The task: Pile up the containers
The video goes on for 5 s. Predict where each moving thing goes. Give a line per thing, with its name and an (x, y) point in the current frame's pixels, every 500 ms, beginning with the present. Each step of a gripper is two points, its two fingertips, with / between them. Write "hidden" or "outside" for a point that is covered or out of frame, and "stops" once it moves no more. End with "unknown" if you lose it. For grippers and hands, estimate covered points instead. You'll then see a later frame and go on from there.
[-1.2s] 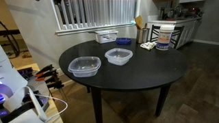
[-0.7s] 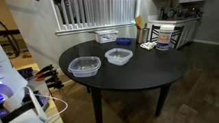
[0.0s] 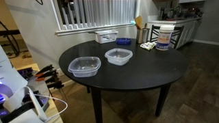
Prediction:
clear plastic container: (85, 67) (85, 67) (85, 67) (85, 67) (85, 67) (85, 67) (85, 67) (85, 67) (83, 67) (80, 65) (79, 55)
gripper: (73, 10)/(68, 14) (84, 21)/(81, 22) (84, 29)/(82, 28) (83, 32)/(82, 30) (83, 49)/(85, 44) (85, 54)/(88, 50) (87, 54)/(91, 52) (85, 59)/(89, 56) (86, 63)/(88, 61) (85, 62)/(85, 62) (83, 52)/(84, 52)

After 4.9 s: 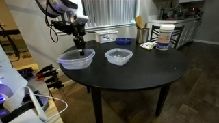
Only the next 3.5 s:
clear plastic container: (76, 59) (89, 45) (106, 35) (121, 35) (120, 42) (121, 43) (120, 50) (120, 56)
gripper: (83, 56)/(83, 56) (89, 44)/(89, 44) (101, 36)/(101, 36) (114, 35)/(113, 35) (110, 42)/(109, 42) (113, 39)/(111, 39) (115, 39)/(108, 40) (116, 38)/(106, 40)

